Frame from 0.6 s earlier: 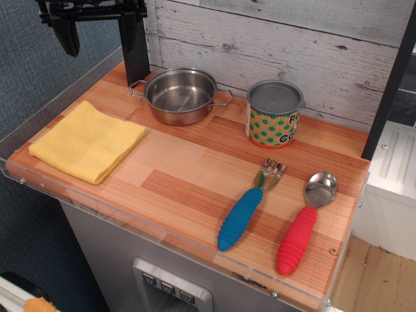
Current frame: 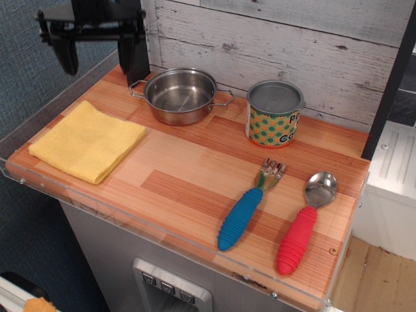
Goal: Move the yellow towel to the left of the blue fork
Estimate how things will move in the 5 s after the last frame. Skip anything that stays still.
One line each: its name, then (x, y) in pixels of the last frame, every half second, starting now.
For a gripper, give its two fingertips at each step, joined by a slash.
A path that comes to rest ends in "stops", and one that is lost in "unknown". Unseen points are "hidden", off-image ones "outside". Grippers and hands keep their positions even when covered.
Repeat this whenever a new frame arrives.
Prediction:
yellow towel: (88, 142) (88, 142) (88, 142) (88, 142) (95, 146) (116, 155) (140, 156) (152, 161) (155, 170) (158, 178) (164, 179)
black robot gripper: (72, 75)/(125, 73) (73, 99)/(114, 99) (75, 122)/(102, 125) (75, 139)/(89, 142) (83, 150)/(90, 151) (106, 156)/(113, 157) (134, 160)/(141, 162) (149, 171)/(157, 173) (152, 182)/(157, 185) (153, 191)/(157, 194) (159, 189)/(162, 192)

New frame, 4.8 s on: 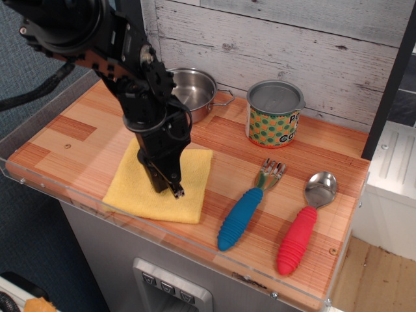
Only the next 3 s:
yellow towel: (162, 180) (167, 178) (172, 177) (172, 175) stops
black robot gripper: (157, 189)/(161, 192) (163, 188)/(165, 191) (168, 186)/(170, 190) (168, 182)/(170, 186) (160, 166)/(167, 175) (147, 135)/(164, 158) (119, 102)/(152, 125)

